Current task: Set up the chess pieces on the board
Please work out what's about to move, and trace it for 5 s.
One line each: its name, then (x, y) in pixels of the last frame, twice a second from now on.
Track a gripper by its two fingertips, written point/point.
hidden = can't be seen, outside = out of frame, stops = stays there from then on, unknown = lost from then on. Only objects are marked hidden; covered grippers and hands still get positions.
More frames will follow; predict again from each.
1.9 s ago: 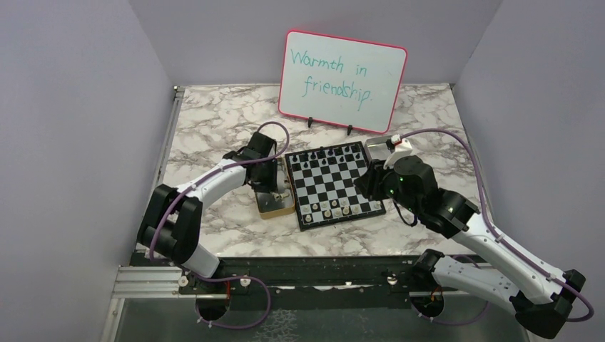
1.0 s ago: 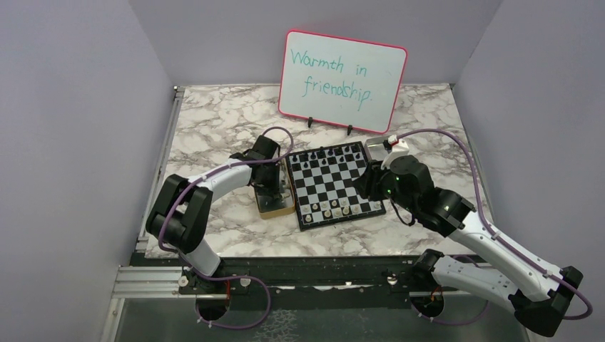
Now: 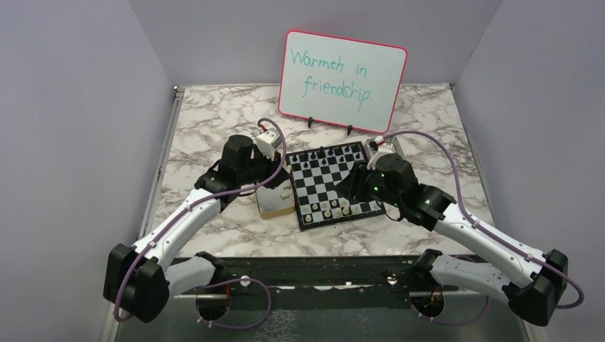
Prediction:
robot's left gripper: (287, 173)/(290, 175) (300, 189)/(301, 192) (305, 195)/(305, 198) (301, 187)/(307, 204) (294, 178)/(307, 201) (278, 174)/(298, 183) (262, 166)/(285, 173) (260, 170)/(283, 178) stops
robot's right gripper: (336, 187)/(345, 187) (314, 186)/(322, 186) (303, 193)/(309, 193) (307, 192)/(307, 192) (342, 181)/(342, 181) (368, 199)/(368, 199) (372, 206)/(372, 206) (368, 205)/(368, 205) stops

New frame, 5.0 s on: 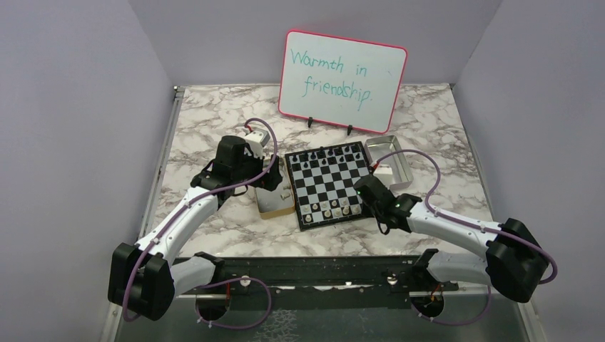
robot's left gripper: (258, 169)/(281, 178) (259, 170)/(281, 178) (258, 169)/(275, 176) (265, 168)/(275, 174) (273, 170)/(279, 174) (274, 174)/(281, 179) (281, 175)/(285, 178) (281, 178)/(286, 181) (280, 180)/(282, 182) (282, 166)/(284, 168) (299, 188)/(299, 191)
robot's right gripper: (365, 205)/(368, 205) (362, 197)/(369, 197) (364, 183)/(371, 183) (375, 177)/(382, 177) (380, 175)/(387, 175) (381, 175)/(388, 175) (382, 176)/(389, 176) (381, 178)/(388, 178) (377, 180)/(384, 180) (358, 186)/(365, 186) (326, 193)/(332, 191)

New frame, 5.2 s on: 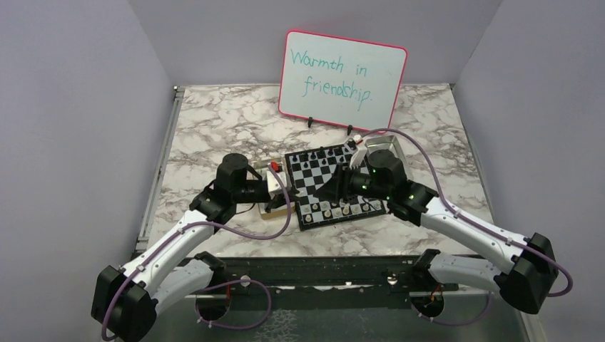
robot's left gripper: (301, 194)/(301, 197) (303, 199)/(303, 202) (304, 201)/(304, 204) (304, 195)/(305, 209) (302, 184)/(305, 214) (292, 177)/(301, 204) (257, 161)/(282, 175) (251, 160)/(278, 172) stops
robot's right gripper: (314, 194)/(320, 193) (303, 201)/(307, 199) (302, 201)/(305, 200) (310, 195)/(310, 195) (344, 184)/(344, 184) (359, 191)/(359, 191) (358, 196)/(358, 196) (355, 197)/(355, 197) stops

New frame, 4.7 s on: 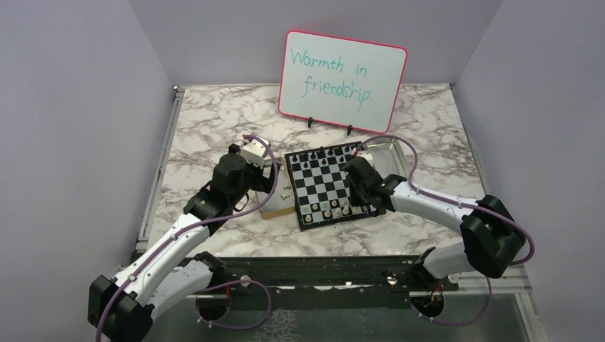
robot's left gripper: (251, 160)/(277, 172) (251, 160)/(277, 172) (251, 160)/(277, 172) (251, 160)/(278, 173) (253, 167)/(273, 174) (265, 171)/(278, 176) (280, 173)/(286, 181) (284, 177)/(286, 185) (286, 180)/(287, 186) (286, 183)/(286, 187) (286, 186)/(286, 186)
robot's right gripper: (354, 198)/(355, 198) (353, 198)/(354, 197) (353, 198)/(355, 198) (349, 197)/(355, 196) (350, 182)/(359, 182) (362, 172)/(372, 171) (365, 171)/(375, 170) (372, 172)/(382, 170) stops

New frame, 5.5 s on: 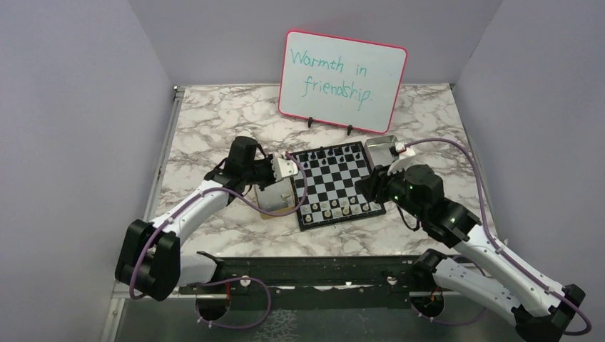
robot's left gripper: (284, 174)/(284, 174) (295, 171)/(295, 171) (303, 167)/(303, 167) (307, 178)/(307, 178) (308, 183)/(308, 183) (309, 186)/(309, 186) (311, 184)/(311, 184) (313, 165)/(313, 165) (310, 158)/(310, 158) (320, 153)/(320, 153) (347, 170)/(347, 170)
robot's right gripper: (356, 182)/(366, 179) (343, 180)/(351, 174) (325, 183)/(331, 173) (314, 180)/(316, 167) (312, 185)/(312, 172) (310, 191)/(308, 181) (311, 186)/(311, 184) (315, 168)/(316, 166) (316, 173)/(324, 164) (342, 176)/(365, 166) (385, 182)/(410, 175)

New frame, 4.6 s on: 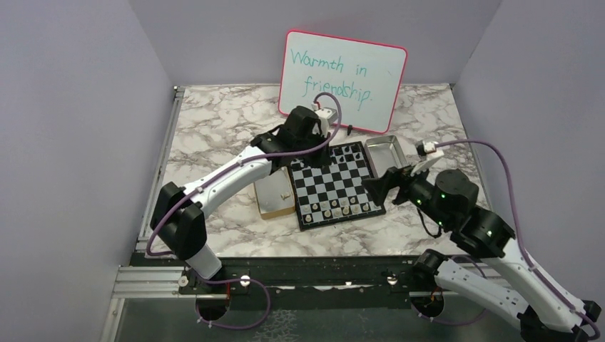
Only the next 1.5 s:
robot's left gripper: (330, 162)/(330, 162) (360, 180)/(360, 180) (362, 192)/(362, 192) (363, 193)/(363, 193)
robot's right gripper: (363, 180)/(388, 171) (396, 184)/(422, 178) (409, 184)/(435, 178) (412, 184)/(438, 178)

